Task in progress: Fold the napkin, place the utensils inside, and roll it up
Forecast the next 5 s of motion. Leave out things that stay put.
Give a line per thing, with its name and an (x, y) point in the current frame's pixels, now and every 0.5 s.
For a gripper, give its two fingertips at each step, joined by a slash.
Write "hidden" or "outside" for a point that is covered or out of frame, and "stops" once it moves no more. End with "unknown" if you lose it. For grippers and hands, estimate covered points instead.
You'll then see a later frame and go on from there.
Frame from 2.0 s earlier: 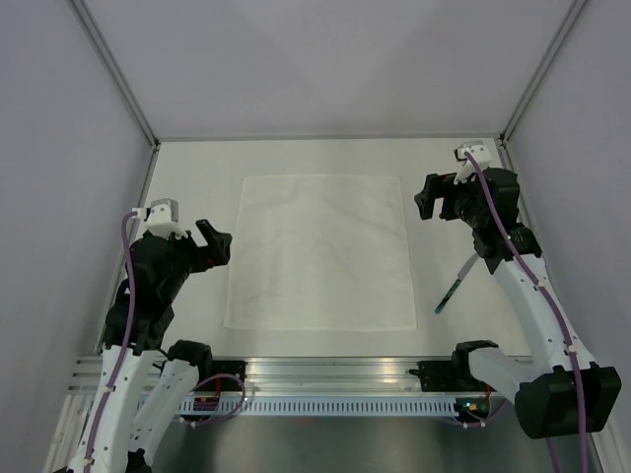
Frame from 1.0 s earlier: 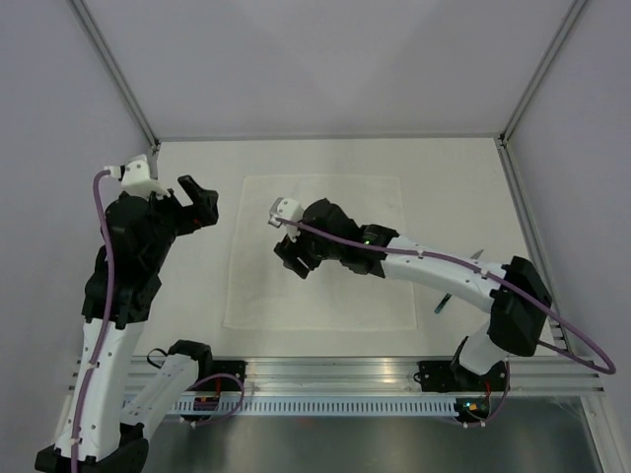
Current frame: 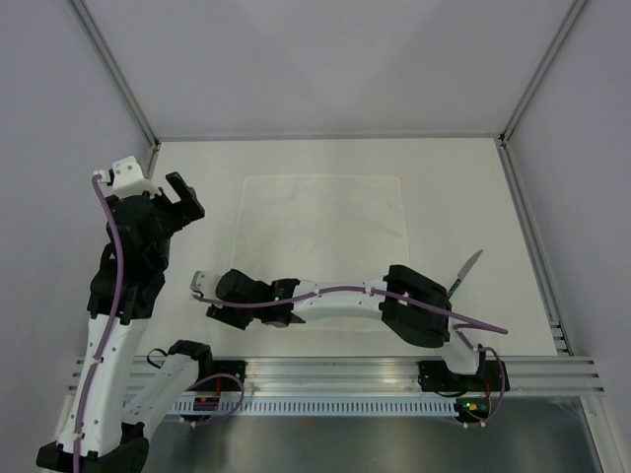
white cloth napkin: (321, 252) (321, 252) (321, 252) (321, 252) (321, 252) (321, 252) (330, 245) (342, 236) (351, 228) (359, 221) (353, 228)
robot's right gripper: (228, 315)/(233, 299) (225, 325)/(230, 310) (222, 330)/(227, 315) (225, 325)/(227, 318) (228, 316)/(228, 316) (228, 300)/(228, 300) (280, 244)/(280, 244) (339, 199)/(339, 199) (368, 189)/(368, 189) (373, 187)/(373, 187) (285, 240)/(285, 240)

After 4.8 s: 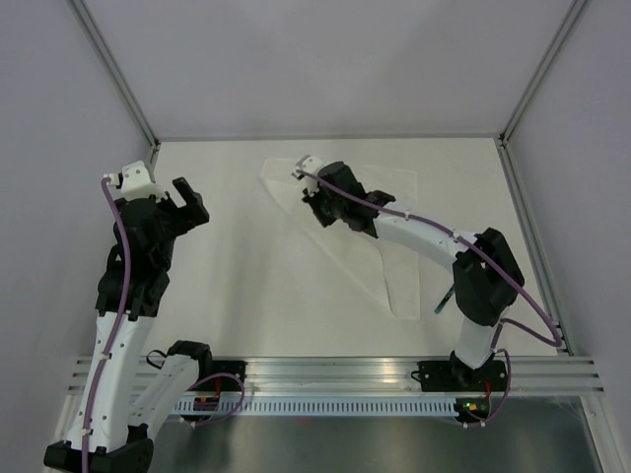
white cloth napkin: (359, 221) (339, 243) (329, 252) (326, 252) (336, 243) (344, 236) (348, 234) (351, 231) (353, 227) stops
robot's right gripper: (317, 210)/(317, 210) (257, 290)/(257, 290) (231, 298)/(231, 298) (246, 265)/(246, 265) (311, 208)/(311, 208) (346, 185)/(346, 185) (362, 178)/(362, 178) (378, 173)/(378, 173) (383, 160)/(383, 160) (387, 159)/(387, 159) (392, 159)/(392, 159)

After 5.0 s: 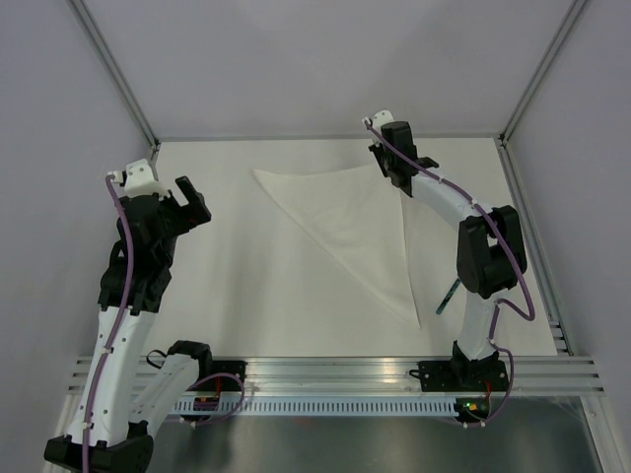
green-handled knife: (459, 282) (459, 282) (459, 282) (459, 282) (459, 282) (459, 282) (459, 282) (458, 282) (455, 285) (450, 277) (449, 267)
robot's left gripper: (163, 207)/(199, 195) (163, 207)/(200, 195) (164, 207)/(200, 195) (168, 207)/(204, 195) (216, 216)/(245, 209) (243, 224)/(270, 220) (254, 222)/(281, 219) (262, 220)/(288, 218) stops
robot's right gripper: (392, 158)/(392, 158) (396, 158)/(396, 158) (402, 164)/(402, 164) (401, 176)/(410, 171) (429, 185)/(445, 181) (456, 254)/(472, 253) (451, 268)/(467, 265) (447, 288)/(461, 285) (449, 288)/(458, 287) (445, 275)/(448, 275) (445, 262)/(453, 260)

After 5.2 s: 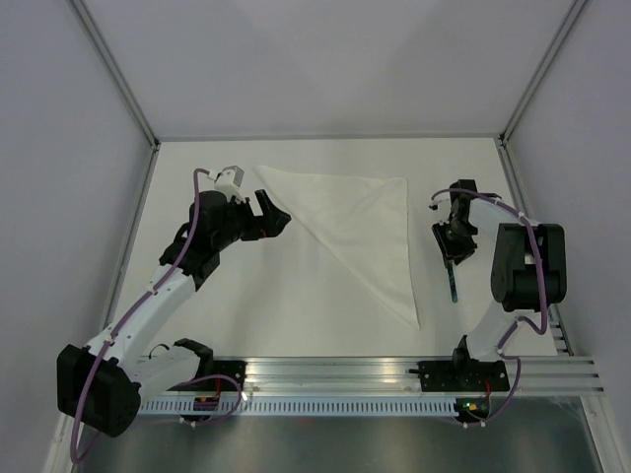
green-handled knife: (450, 265) (450, 268) (432, 243) (363, 199) (325, 233) stops
robot's left gripper: (262, 219)/(288, 216) (262, 219)/(289, 216) (260, 207)/(287, 204) (236, 188)/(265, 181) (218, 189)/(249, 179) (218, 189)/(248, 179) (219, 192)/(249, 182) (220, 194)/(250, 184) (226, 199)/(255, 190) (258, 197)/(285, 197) (352, 253)/(372, 281)
robot's right gripper: (446, 265)/(455, 263) (449, 268)/(451, 268) (446, 247)/(446, 247) (360, 201)/(360, 201) (328, 234)/(328, 234) (329, 236)/(329, 236) (330, 239)/(330, 239) (330, 240)/(330, 240) (326, 240)/(331, 236) (343, 198)/(351, 194) (429, 181)/(441, 181)

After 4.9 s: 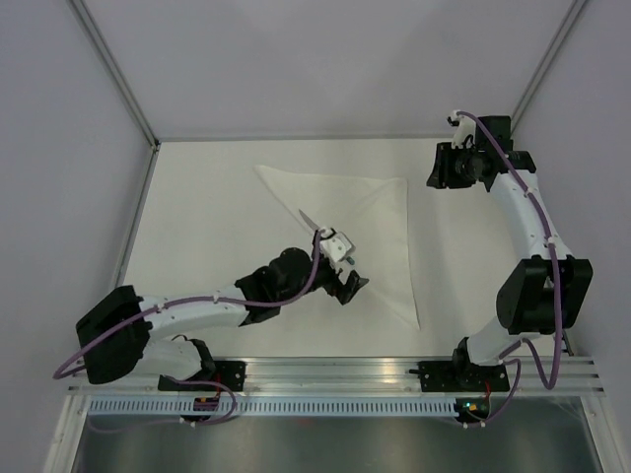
white cloth napkin: (356, 227) (356, 227) (356, 227) (356, 227) (356, 227) (351, 222) (348, 216) (344, 212) stops
robot's left gripper: (347, 250)/(368, 277) (390, 295)/(399, 328) (409, 311)/(413, 341) (416, 311)/(420, 333) (417, 319)/(417, 324) (416, 309)/(416, 309) (393, 248)/(393, 248) (348, 221)/(348, 221) (317, 206)/(317, 206) (311, 204)/(311, 204) (308, 204)/(308, 204)

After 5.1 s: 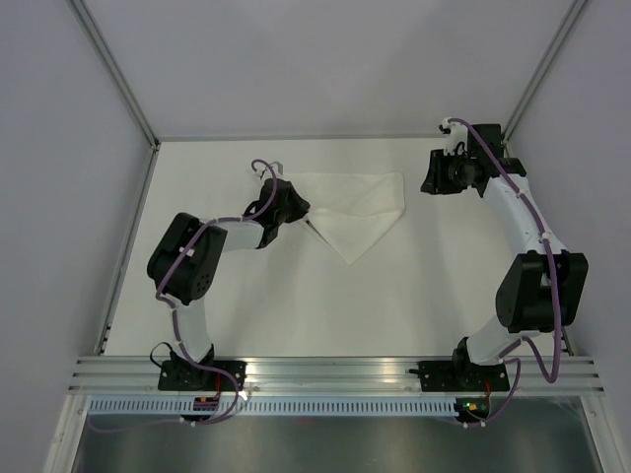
robot's left gripper: (308, 204)/(308, 204) (300, 206)/(307, 202) (271, 189)/(280, 183) (246, 178)/(255, 169) (251, 182)/(259, 174) (256, 177)/(257, 176) (253, 183)/(253, 183) (244, 181)/(244, 181) (303, 170)/(303, 170) (348, 219)/(348, 219) (351, 250)/(351, 250)
robot's right gripper: (422, 188)/(430, 187) (417, 190)/(426, 189) (415, 190)/(423, 189) (411, 192)/(419, 190) (409, 193)/(417, 192) (409, 193)/(416, 192) (402, 195)/(410, 194) (385, 205)/(392, 203) stops

